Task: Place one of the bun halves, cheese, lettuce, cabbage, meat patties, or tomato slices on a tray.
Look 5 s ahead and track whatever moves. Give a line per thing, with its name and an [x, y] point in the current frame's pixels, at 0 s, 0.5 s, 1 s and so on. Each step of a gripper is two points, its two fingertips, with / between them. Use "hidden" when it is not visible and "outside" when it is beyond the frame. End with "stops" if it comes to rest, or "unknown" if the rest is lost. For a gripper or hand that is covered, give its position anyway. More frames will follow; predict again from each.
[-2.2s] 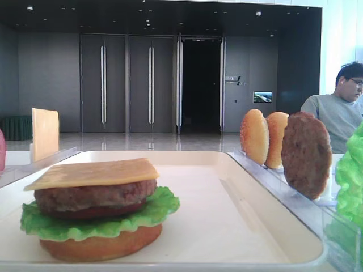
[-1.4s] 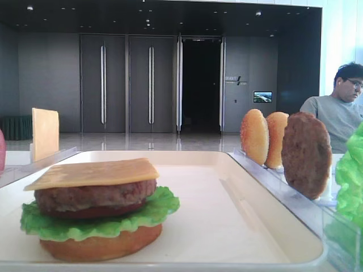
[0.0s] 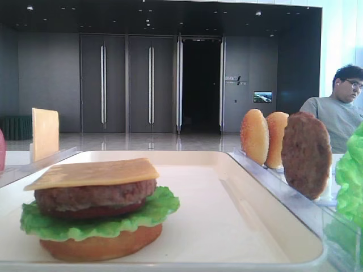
black two-finger gripper: outside outside outside outside outside [356, 74]/[362, 77] [257, 62]/[305, 67] [230, 79]/[274, 85] [221, 85]/[265, 92] [223, 92]/[266, 97] [229, 100]/[270, 103]

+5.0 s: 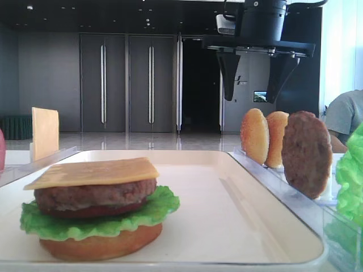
sesame top bun half: [255, 137] [255, 137] [255, 137] [255, 137] [255, 137] [255, 137] [255, 137] [253, 136] [239, 90] [237, 50] [268, 33]
black two-finger gripper: [229, 100]/[270, 103] [231, 99]/[270, 102] [231, 99]/[270, 102] [233, 111]/[272, 113] [234, 117]/[270, 117] [235, 119]/[267, 118] [236, 122]/[264, 120] [242, 120]/[258, 117] [230, 73]/[245, 70] [229, 32]/[245, 27] [235, 22]/[253, 16]

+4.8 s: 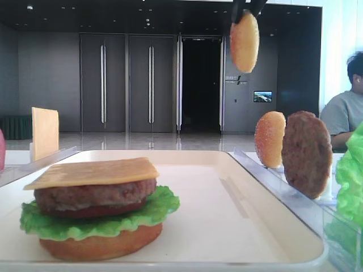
sesame top bun half: [244, 42] [292, 25] hidden hidden hidden hidden hidden [305, 0] [273, 6] [221, 50] [151, 76]
black two-finger gripper: [235, 22]/[253, 16] outside outside outside outside outside outside outside outside [220, 11]/[255, 28] [164, 25]/[197, 45]

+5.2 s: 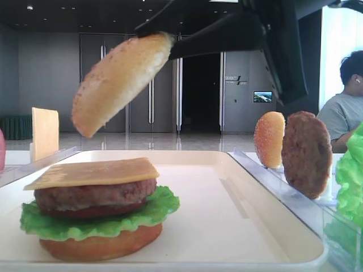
sesame top bun half: [122, 83] [89, 90] [56, 96] [49, 108] [75, 126] [75, 120] [82, 130] [83, 133] [94, 131] [105, 137] [115, 145]
yellow cheese slice: [95, 173] [95, 173] [95, 173] [96, 173] [99, 173] [102, 172] [103, 172] [103, 173] [116, 172] [121, 172] [123, 172]
brown meat patty: [95, 193] [95, 193] [95, 193] [95, 193] [95, 193] [95, 193] [95, 193] [95, 194] [106, 193] [110, 192] [112, 192]
red tomato slice: [94, 208] [94, 208] [94, 208] [94, 208] [94, 208] [94, 208] [94, 208] [94, 209] [105, 208] [109, 208] [111, 207]
green lettuce leaf: [100, 214] [100, 214] [100, 214] [100, 214] [100, 214] [100, 214] [100, 214] [100, 214] [111, 213] [115, 212] [117, 212]
flat bottom bun half: [101, 237] [101, 237] [101, 237] [101, 237] [101, 237] [101, 237] [101, 237] [101, 237] [112, 236] [116, 235] [118, 235]
black two-finger gripper: [137, 32]/[168, 53] [104, 37]/[135, 59] [72, 42]/[102, 66] [65, 55]/[95, 78] [91, 78]/[121, 97] [94, 72]/[124, 92] [99, 82]/[130, 100] [100, 86]/[132, 104] [110, 84]/[144, 99] [106, 71]/[154, 122] [117, 55]/[178, 135]

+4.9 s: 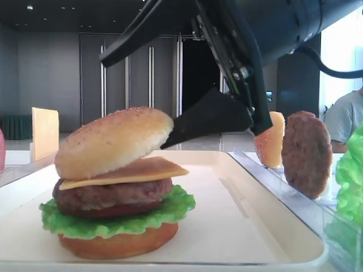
sesame top bun half: [114, 144] [117, 149] [120, 154] stops
black two-finger gripper: [101, 59]/[161, 145] [168, 41]/[231, 103] [236, 24]/[301, 60] outside outside outside outside outside outside outside outside

